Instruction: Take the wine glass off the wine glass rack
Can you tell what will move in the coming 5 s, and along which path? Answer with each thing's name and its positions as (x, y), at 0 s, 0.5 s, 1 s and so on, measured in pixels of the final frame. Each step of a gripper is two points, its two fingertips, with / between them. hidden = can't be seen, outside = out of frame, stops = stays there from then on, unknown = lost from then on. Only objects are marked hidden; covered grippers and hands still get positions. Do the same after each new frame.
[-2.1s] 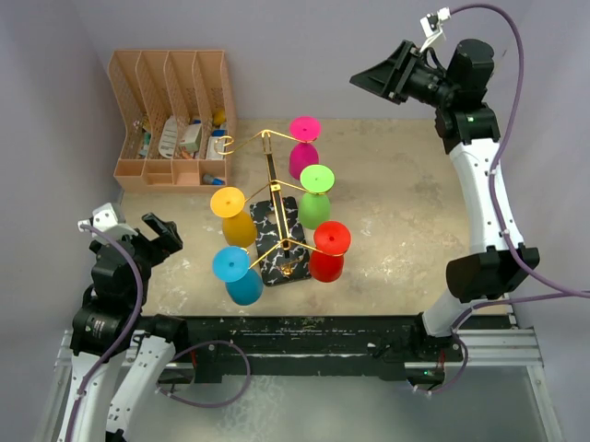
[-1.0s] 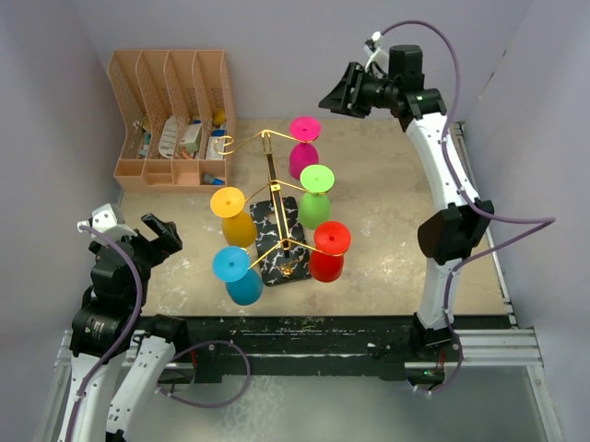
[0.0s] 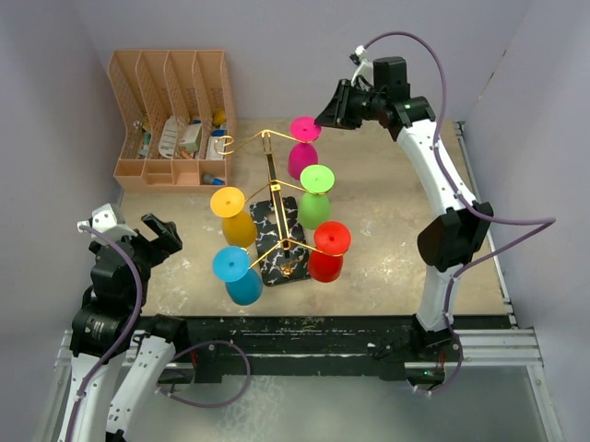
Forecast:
pink wine glass: (303, 149) (304, 148) (304, 148) (301, 149) (301, 149) (301, 149) (302, 149) (304, 147) (307, 145) (310, 140) (316, 137)
robot's right gripper: (316, 122)/(320, 123) (315, 123)/(319, 124) (311, 121)/(315, 121) (317, 117)/(325, 119) (314, 122)/(321, 124) (310, 125)/(317, 126) (309, 123)/(316, 125) (308, 121)/(315, 122) (305, 119)/(311, 119) (304, 122)/(307, 123) (306, 122)/(306, 122)

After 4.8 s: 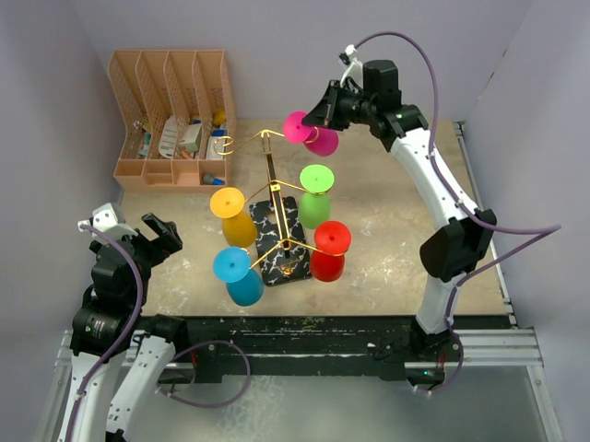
pink wine glass: (313, 135) (323, 141) (317, 141) (311, 141) (303, 138) (298, 129) (329, 91) (396, 86) (363, 103) (319, 123) (302, 136)
robot's left gripper: (139, 238)/(172, 223) (140, 238)/(171, 223) (140, 238)/(171, 223) (140, 238)/(171, 223) (140, 238)/(171, 223) (140, 238)/(172, 223) (168, 218)/(180, 214) (196, 161)/(216, 160) (227, 170)/(236, 160) (231, 188)/(234, 172) (235, 197)/(236, 180)
robot's right gripper: (304, 122)/(304, 122) (320, 124)/(320, 124) (316, 122)/(316, 122) (312, 126)/(312, 126) (303, 123)/(303, 123) (299, 113)/(299, 113) (319, 85)/(319, 85) (372, 117)/(372, 117) (338, 136)/(338, 136) (289, 177)/(289, 177) (273, 194)/(273, 194)

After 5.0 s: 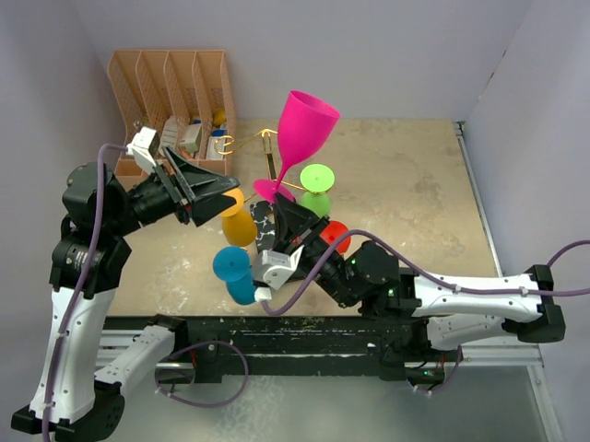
pink wine glass: (301, 136) (280, 153) (278, 162) (271, 165) (266, 162) (264, 169) (257, 175) (255, 176) (266, 163) (332, 83) (407, 133)
robot's left gripper: (235, 197)/(237, 181) (239, 200)/(240, 185) (244, 195)/(244, 195) (241, 191)/(241, 191) (234, 181)/(234, 181) (221, 182)/(221, 182) (207, 180)/(207, 180) (203, 178)/(203, 178) (203, 178)/(203, 178) (189, 183)/(204, 178) (173, 193)/(192, 187)
robot's right gripper: (272, 195)/(272, 195) (256, 209)/(256, 209) (252, 214)/(252, 214) (271, 225)/(283, 210) (328, 190)/(348, 175) (347, 106)/(347, 106) (308, 147)/(318, 131) (298, 153)/(305, 140) (277, 158)/(278, 157) (354, 81)/(354, 81) (433, 136)/(433, 136)

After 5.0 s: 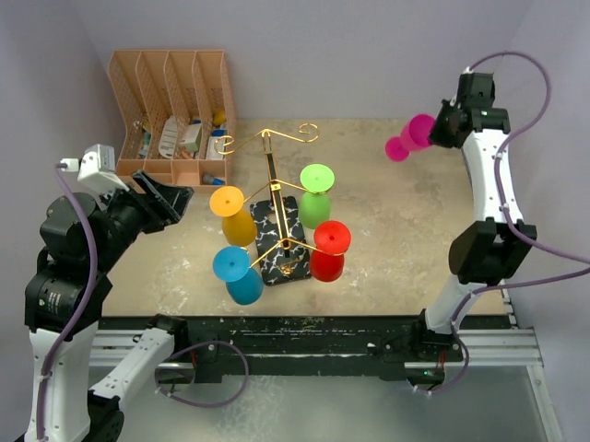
pink wine glass: (412, 136) (414, 160) (402, 168) stops
green wine glass: (315, 197) (315, 197) (315, 197) (315, 197) (315, 197) (315, 197) (315, 197) (315, 197) (315, 194) (322, 192) (322, 184)
robot's left gripper: (172, 194)/(191, 188) (161, 211)/(181, 205) (160, 216)/(181, 211) (162, 219)/(182, 213) (160, 223)/(180, 217) (158, 225)/(179, 219) (160, 227)/(180, 221) stops
robot's right gripper: (432, 141)/(432, 141) (434, 162)/(434, 162) (417, 170)/(418, 170) (409, 144)/(422, 148) (343, 140)/(349, 140) (321, 161)/(329, 162) (326, 166)/(333, 166) (325, 172)/(333, 171) (326, 173)/(328, 173) (320, 170)/(323, 170) (314, 170)/(315, 170)

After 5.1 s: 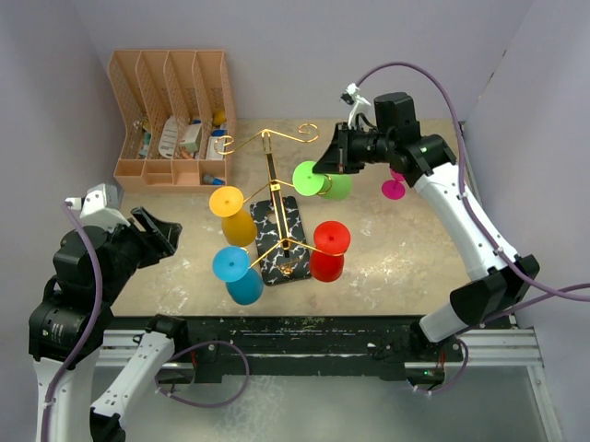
green wine glass: (323, 181) (331, 181) (329, 184) (325, 183) (329, 186) (328, 190) (333, 195) (332, 202) (321, 195) (314, 175) (340, 141)
robot's left gripper: (159, 231)/(179, 225) (158, 230)/(178, 224) (160, 231)/(180, 224) (161, 231)/(180, 224) (161, 231)/(180, 224) (162, 231)/(182, 225) (163, 231)/(182, 224) (163, 231)/(183, 224) (164, 231)/(183, 224) (165, 227)/(190, 219) (180, 211)/(202, 203)
robot's right gripper: (314, 169)/(314, 169) (328, 164)/(328, 164) (328, 167)/(328, 167) (324, 169)/(324, 169) (326, 172)/(326, 172) (326, 178)/(326, 178) (330, 180)/(330, 180) (334, 188)/(334, 188) (326, 180)/(326, 180) (319, 159)/(319, 159) (337, 128)/(337, 128)

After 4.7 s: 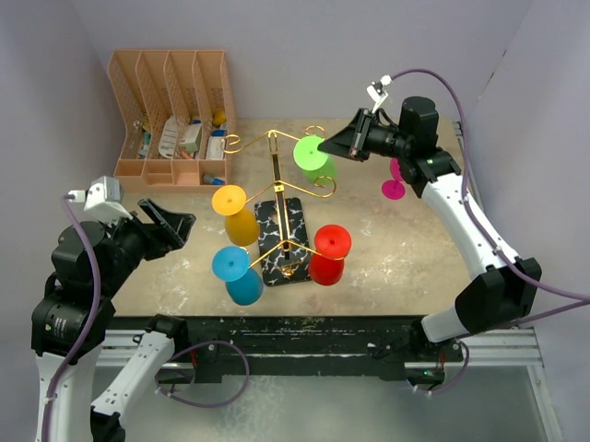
green wine glass: (314, 160) (352, 131) (340, 127) (301, 137) (282, 144) (277, 153) (273, 155) (267, 161) (264, 165) (260, 167) (260, 160)
robot's left gripper: (169, 223)/(193, 215) (189, 203)/(209, 196) (222, 178)/(232, 165) (239, 181)/(239, 163) (240, 187)/(239, 174) (241, 188)/(241, 188) (236, 179)/(236, 179) (231, 182)/(231, 182) (210, 179)/(210, 179) (210, 176)/(210, 176) (209, 175)/(209, 175)
robot's right gripper: (320, 146)/(320, 146) (350, 125)/(350, 125) (311, 159)/(311, 159) (273, 190)/(273, 190) (252, 200)/(252, 200) (249, 206)/(249, 205) (316, 205)/(336, 189) (367, 103)/(367, 103) (320, 134)/(334, 121) (303, 143)/(313, 130) (286, 150)/(288, 149)

